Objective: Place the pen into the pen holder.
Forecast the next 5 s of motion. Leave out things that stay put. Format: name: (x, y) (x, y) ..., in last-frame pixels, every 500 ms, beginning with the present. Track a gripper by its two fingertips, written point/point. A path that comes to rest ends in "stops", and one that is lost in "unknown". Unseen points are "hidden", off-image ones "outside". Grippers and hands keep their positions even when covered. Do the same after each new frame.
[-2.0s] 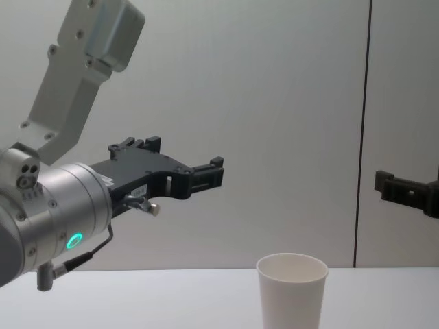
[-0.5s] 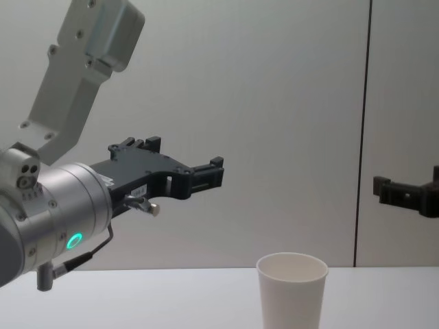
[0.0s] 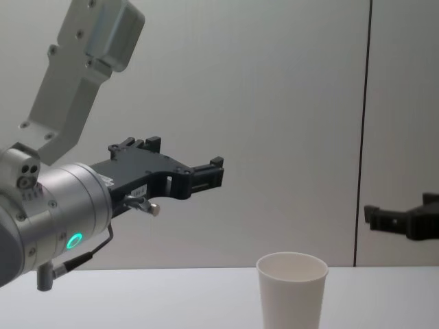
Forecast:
black marker with red ends: hidden hidden hidden hidden hidden hidden hidden hidden (401, 324) (407, 310) (389, 274)
right gripper: (369, 213)/(427, 200) (373, 249)/(431, 236) (375, 283)/(434, 270) (376, 310)/(435, 295) (379, 328)/(436, 314) outside outside outside (405, 328)/(416, 328) (397, 298)/(407, 295) (368, 246)/(378, 241)

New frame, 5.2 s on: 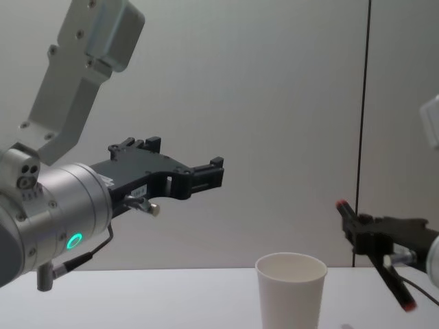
black marker with red ends: (375, 256) (344, 226) (329, 203) (311, 192) (296, 199) (286, 222) (281, 259) (278, 281) stops
right gripper: (353, 225)/(363, 220) (321, 194)/(333, 189) (307, 171)/(320, 167) (292, 162)/(304, 158) (276, 169)/(288, 166) (264, 182)/(282, 177) (251, 189)/(284, 181) (251, 190)/(296, 180) (271, 181)/(321, 172) (292, 172)/(346, 164) (330, 178)/(388, 171)

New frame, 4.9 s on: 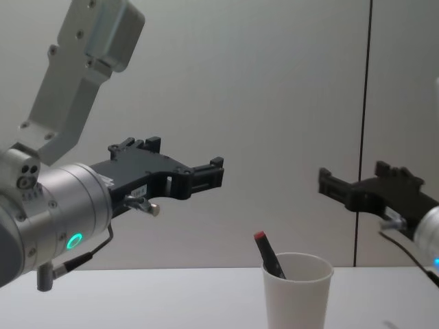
left gripper: (156, 142)/(218, 162) (156, 142)/(218, 162) (156, 142)/(218, 162) (153, 150)/(216, 169) (145, 175)/(207, 190) (140, 203)/(201, 213) (135, 235)/(195, 241) (133, 265)/(189, 269) (133, 290)/(187, 293) (137, 315)/(191, 319) (144, 328)/(196, 328)
right gripper: (323, 174)/(381, 167) (356, 196)/(416, 187) (370, 208)/(431, 199) (374, 211)/(435, 201) stops

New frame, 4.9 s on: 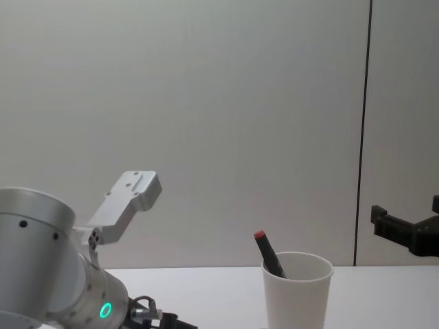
black ballpoint pen with silver tip: hidden hidden hidden hidden hidden hidden hidden (132, 288) (138, 245) (154, 205) (178, 179)
left gripper: (143, 328)/(195, 328) (147, 328)/(200, 328) (153, 328)/(204, 328) (156, 328)/(207, 328) (166, 328)/(198, 328) (165, 314)/(182, 315) (154, 289)/(166, 292) (146, 261)/(155, 265) (149, 221)/(159, 224) (162, 180)/(172, 184) (184, 154)/(195, 160)

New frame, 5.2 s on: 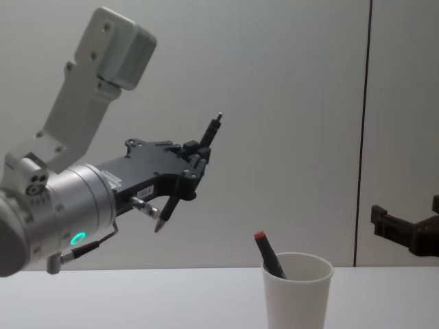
black ballpoint pen with silver tip: (188, 172) (200, 181) (213, 190) (223, 198) stops
left gripper: (194, 147)/(206, 154) (208, 156)/(219, 164) (222, 165)/(231, 174) (232, 172)/(241, 183) stops
right gripper: (376, 213)/(437, 203) (376, 213)/(437, 203) (376, 213)/(437, 203) (376, 213)/(437, 203) (375, 212)/(436, 202) (366, 205)/(426, 195) (345, 192)/(401, 181) (319, 182)/(370, 171) (294, 179)/(343, 170) (286, 167)/(330, 165) (278, 157)/(318, 161)

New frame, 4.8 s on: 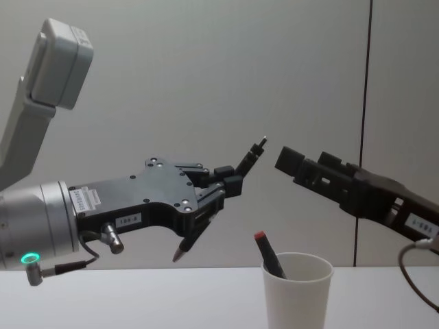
black ballpoint pen with silver tip: (219, 199) (219, 199) (219, 199) (219, 199) (219, 199) (219, 199) (219, 199) (219, 199) (219, 199) (219, 199) (231, 203)
right gripper: (283, 158)/(324, 161) (270, 156)/(309, 162) (260, 144)/(298, 153) (254, 144)/(293, 153) (248, 144)/(288, 153) (242, 145)/(283, 153) (240, 145)/(271, 151) (241, 147)/(261, 150) (245, 147)/(255, 150) (244, 145)/(254, 148) (248, 140)/(257, 143)

